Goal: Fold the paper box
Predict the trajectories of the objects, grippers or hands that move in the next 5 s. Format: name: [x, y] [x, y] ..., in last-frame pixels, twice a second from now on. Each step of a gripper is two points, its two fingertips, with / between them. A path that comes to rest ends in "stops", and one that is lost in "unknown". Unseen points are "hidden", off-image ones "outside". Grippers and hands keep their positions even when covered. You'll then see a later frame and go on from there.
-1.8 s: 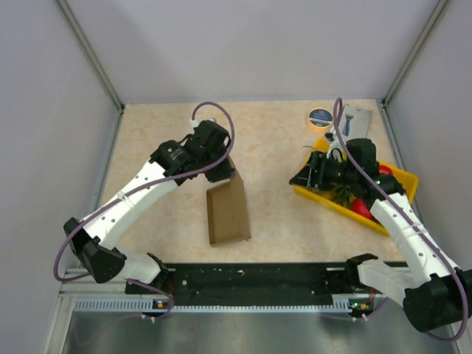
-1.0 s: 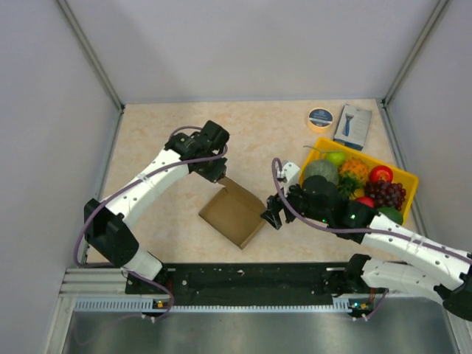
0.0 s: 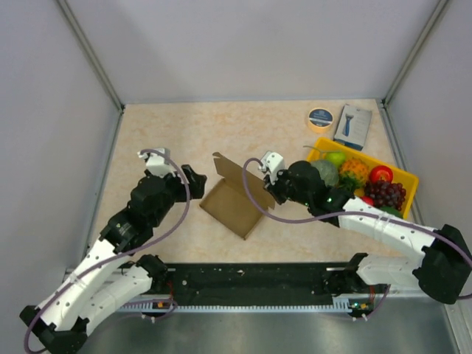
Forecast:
brown cardboard box: [237, 199] [237, 203] [237, 206] [238, 204] [244, 200] [242, 190] [242, 187] [241, 187] [241, 187] [240, 188] [241, 192]
robot's left gripper: [181, 178]/[205, 176] [192, 175]/[213, 180] [206, 174]/[216, 179] [208, 178]/[210, 179] [209, 181]/[209, 181] [205, 181]/[205, 181] [205, 181]/[205, 181] [205, 181]/[205, 181] [205, 180]/[205, 180] [203, 172]/[203, 172] [208, 176]/[208, 176]
robot's right gripper: [263, 187]/[263, 187] [263, 184]/[263, 184] [264, 183]/[264, 183] [264, 180]/[264, 180] [266, 173]/[276, 165] [277, 166]/[285, 159] [262, 153]/[268, 143] [261, 153]/[263, 148] [261, 155]/[262, 152] [263, 162]/[263, 162] [268, 169]/[268, 169]

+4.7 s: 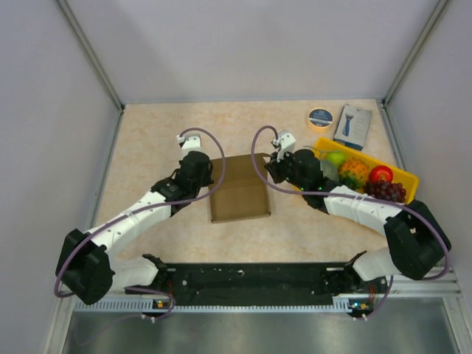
brown cardboard box: [240, 189] [241, 194] [240, 200] [239, 205] [239, 205] [239, 203] [239, 204] [239, 207] [240, 208] [242, 212] [243, 213]
robot's left gripper: [205, 171]/[205, 171] [209, 178]/[209, 178] [209, 184]/[209, 184] [209, 190]/[209, 190] [208, 195]/[208, 195] [209, 202]/[209, 202] [207, 206]/[207, 206] [206, 210]/[206, 210] [206, 228]/[214, 226] [220, 212]/[221, 212] [221, 215]/[221, 215]
robot's right gripper: [265, 165]/[265, 165] [268, 175]/[268, 175] [268, 183]/[268, 183] [268, 187]/[268, 187] [266, 189]/[266, 189] [268, 205]/[270, 204] [272, 218]/[283, 214] [226, 194]/[230, 195] [221, 215]/[224, 215] [235, 226]/[238, 226] [248, 220]/[251, 219]

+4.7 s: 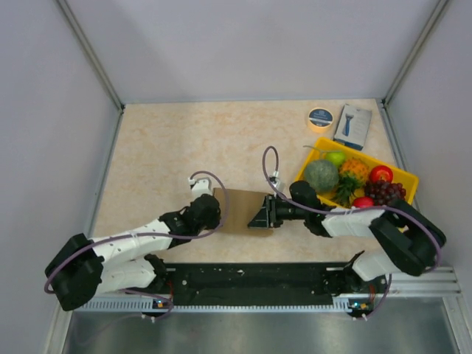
robot's left gripper: [219, 216]/[219, 216] [213, 215]/[222, 215] [201, 210]/[219, 208] [214, 225]/[230, 224] [215, 226]/[226, 223] [210, 229]/[221, 221] [210, 203]/[217, 193] [218, 192]/[224, 182] [199, 224]/[210, 219] [214, 234]/[224, 231] [219, 230]/[231, 227]
robot's right gripper: [247, 224]/[250, 224] [250, 226]/[253, 225] [267, 220]/[280, 215] [265, 226]/[277, 221] [269, 224]/[276, 226] [262, 208]/[266, 214] [268, 207]/[272, 213] [270, 205]/[276, 210] [274, 205]/[288, 203] [274, 215]/[283, 213] [272, 216]/[281, 214]

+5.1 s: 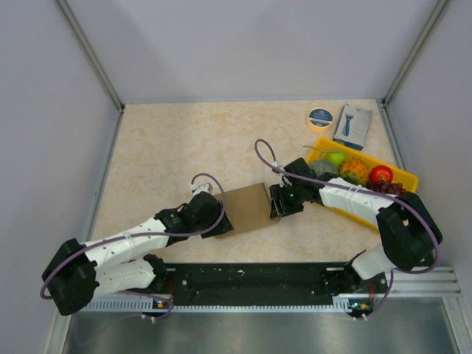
robot's left gripper: [220, 231]/[232, 227] [216, 229]/[231, 225] [213, 234]/[230, 229] [217, 234]/[231, 230] [217, 236]/[225, 233] [216, 234]/[221, 232] [217, 227]/[217, 227] [208, 234]/[222, 227] [203, 228]/[220, 223] [208, 221]/[220, 217] [213, 222]/[216, 221]
robot's right gripper: [271, 218]/[281, 215] [269, 221]/[278, 219] [268, 221]/[276, 220] [266, 224]/[273, 223] [269, 226]/[273, 227] [268, 226]/[271, 227] [268, 223]/[268, 223] [269, 223]/[274, 225] [271, 215]/[280, 214] [266, 211]/[273, 210] [269, 216]/[271, 217]

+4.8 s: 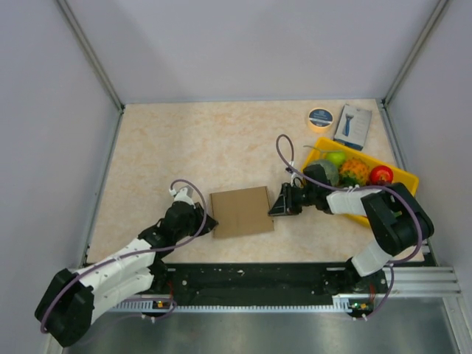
brown cardboard box: [241, 212] [241, 215] [237, 211] [230, 217] stops
robot's left gripper: [214, 223]/[217, 222] [213, 227]/[217, 225] [205, 223]/[217, 221] [197, 204]/[210, 205] [193, 208]/[215, 204] [194, 213]/[213, 206] [179, 222]/[196, 207] [183, 228]/[198, 210] [191, 233]/[203, 214] [197, 232]/[207, 214] [204, 223]/[209, 211]
robot's right gripper: [268, 213]/[270, 214] [270, 212]/[271, 213] [267, 214]/[268, 215] [265, 212]/[265, 212] [253, 215]/[263, 217] [250, 240]/[261, 224] [238, 249]/[240, 233] [237, 237]/[238, 228] [237, 232]/[238, 229] stops

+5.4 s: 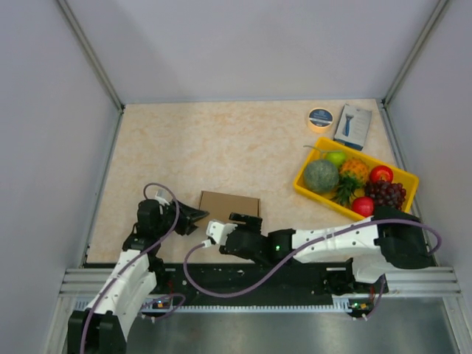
brown cardboard box: [229, 212] [233, 220] [235, 223] [235, 219] [235, 216] stops
robot's left gripper: [205, 218]/[207, 212] [208, 226]/[209, 218] [209, 232]/[209, 214] [171, 205]/[184, 187] [169, 204]/[183, 197] [177, 203]/[191, 198] [190, 198]/[199, 196] [201, 191]/[208, 192] [196, 192]/[202, 193] [199, 195]/[204, 196] [203, 198]/[206, 198]
robot's right gripper: [238, 234]/[243, 216] [235, 237]/[240, 217] [236, 226]/[237, 219] [240, 218]/[241, 210] [238, 216]/[239, 209] [238, 223]/[242, 203] [239, 218]/[242, 204] stops

